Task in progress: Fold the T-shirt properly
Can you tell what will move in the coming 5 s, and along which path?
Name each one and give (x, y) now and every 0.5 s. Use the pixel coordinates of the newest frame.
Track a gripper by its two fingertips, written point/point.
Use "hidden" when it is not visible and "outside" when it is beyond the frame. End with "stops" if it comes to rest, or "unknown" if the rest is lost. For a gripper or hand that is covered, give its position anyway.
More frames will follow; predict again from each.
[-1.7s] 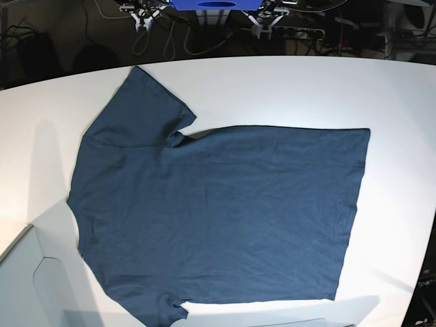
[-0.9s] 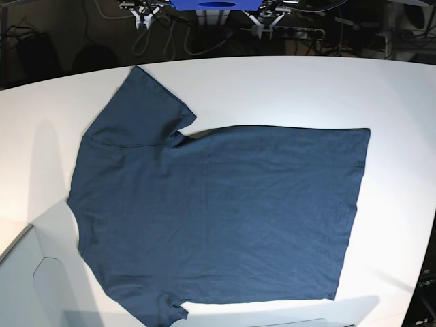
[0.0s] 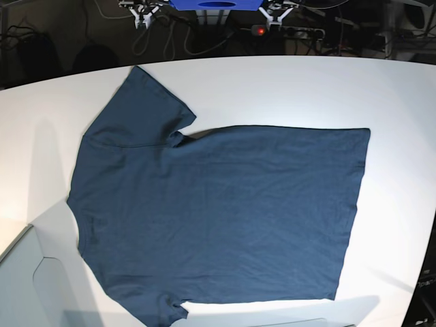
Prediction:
robot's left gripper: (271, 1)/(271, 1) (287, 3)/(287, 3) (296, 19)/(296, 19) (323, 45)/(310, 42) (351, 76)/(335, 76) (390, 98)/(376, 103) (399, 113)/(381, 123) (383, 129)/(366, 138) (380, 131)/(364, 141) (363, 139)/(362, 139) (364, 136)/(364, 137)
robot's right gripper: (147, 4)/(147, 4) (132, 7)/(132, 7) (120, 19)/(119, 19) (116, 42)/(115, 42) (113, 58)/(112, 58) (133, 78)/(123, 81) (138, 84)/(123, 89) (138, 82)/(123, 87) (138, 84)/(123, 88) (138, 84)/(123, 89) (136, 94)/(121, 99)

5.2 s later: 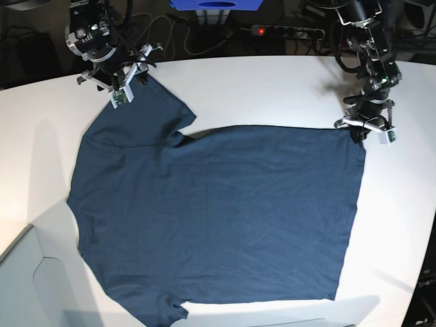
dark blue T-shirt: (208, 206) (208, 207) (209, 205) (211, 202) (213, 199) (216, 208) (218, 219) (220, 230) (221, 234) stops
robot's left gripper: (364, 136)/(364, 137) (364, 136)/(364, 137) (365, 133)/(364, 134) (368, 128)/(367, 128) (377, 127)/(376, 128) (380, 143)/(379, 144) (384, 164)/(383, 164) (385, 183)/(384, 183) (376, 203)/(375, 203) (365, 208)/(364, 208) (369, 210)/(368, 210)
robot's right gripper: (136, 91)/(121, 96) (136, 99)/(121, 103) (128, 95)/(127, 96) (114, 113)/(113, 114) (109, 111)/(107, 111) (105, 152)/(104, 153) (99, 198)/(97, 198) (100, 223)/(99, 223) (103, 248)/(102, 248) (120, 269)/(119, 269) (121, 259)/(120, 259)

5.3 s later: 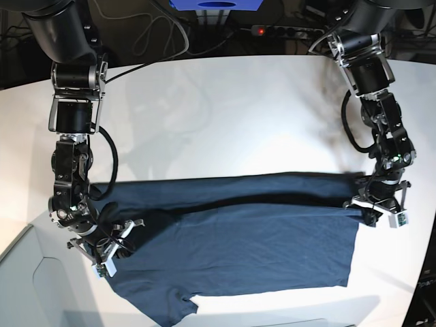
dark blue T-shirt: (221, 237) (221, 238) (221, 237) (221, 237) (221, 237) (221, 237) (221, 237) (221, 237) (218, 231) (214, 233) (211, 234)
robot's left gripper: (378, 220)/(378, 220) (381, 222)/(380, 222) (388, 219)/(377, 223) (393, 172)/(383, 178) (384, 173)/(374, 180) (380, 173)/(370, 180) (367, 179)/(363, 181) (365, 179)/(364, 180) (366, 174)/(365, 175) (381, 206)/(380, 207) (380, 197)/(379, 198)
robot's right gripper: (119, 260)/(118, 260) (116, 253)/(109, 254) (112, 248)/(92, 252) (99, 228)/(80, 232) (92, 228)/(73, 232) (92, 228)/(73, 233) (77, 226)/(56, 230) (83, 198)/(62, 201) (75, 197)/(73, 197) (53, 231)/(51, 231) (56, 211)/(54, 211)

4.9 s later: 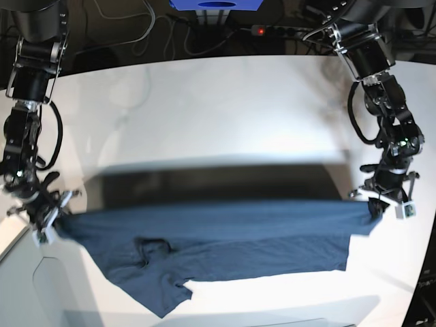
dark blue T-shirt: (211, 243) (211, 208) (212, 173) (211, 158) (211, 150) stops
robot's left gripper: (385, 210)/(384, 211) (372, 151)/(370, 152) (369, 114)/(367, 114) (382, 102)/(381, 102) (377, 89)/(376, 89) (391, 92)/(373, 95) (419, 189)/(402, 196) (378, 203)/(360, 210) (373, 202)/(356, 209) (359, 206)/(358, 206) (359, 202)/(359, 202)
robot's right gripper: (54, 227)/(51, 227) (57, 177)/(55, 178) (65, 136)/(63, 137) (53, 117)/(51, 118) (64, 103)/(48, 108) (58, 122)/(28, 130) (61, 137)/(30, 143) (58, 138)/(28, 145) (58, 140)/(27, 147) (51, 190)/(22, 191) (99, 232)/(74, 234)

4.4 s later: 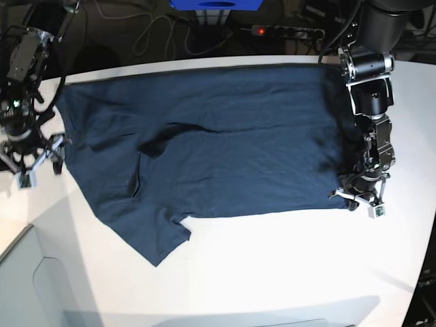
dark blue T-shirt: (211, 148) (211, 148) (211, 148) (211, 147) (211, 144) (213, 140) (214, 134) (212, 127) (210, 122) (208, 118) (207, 115)
robot's left gripper: (359, 206)/(358, 207) (359, 204)/(358, 204) (359, 199)/(358, 199) (359, 199)/(358, 199) (359, 198)/(358, 199) (376, 199)/(375, 199) (381, 188)/(380, 189) (386, 176)/(385, 176) (382, 160)/(381, 161) (378, 144)/(377, 144) (376, 140)/(375, 140)
robot's right gripper: (49, 180)/(20, 182) (98, 230)/(72, 234) (106, 224)/(82, 223) (108, 218)/(107, 219) (95, 210)/(93, 210) (83, 215)/(81, 216) (78, 201)/(77, 201) (79, 195)/(78, 195) (81, 182)/(80, 182) (83, 165)/(82, 166) (84, 163)/(83, 163)

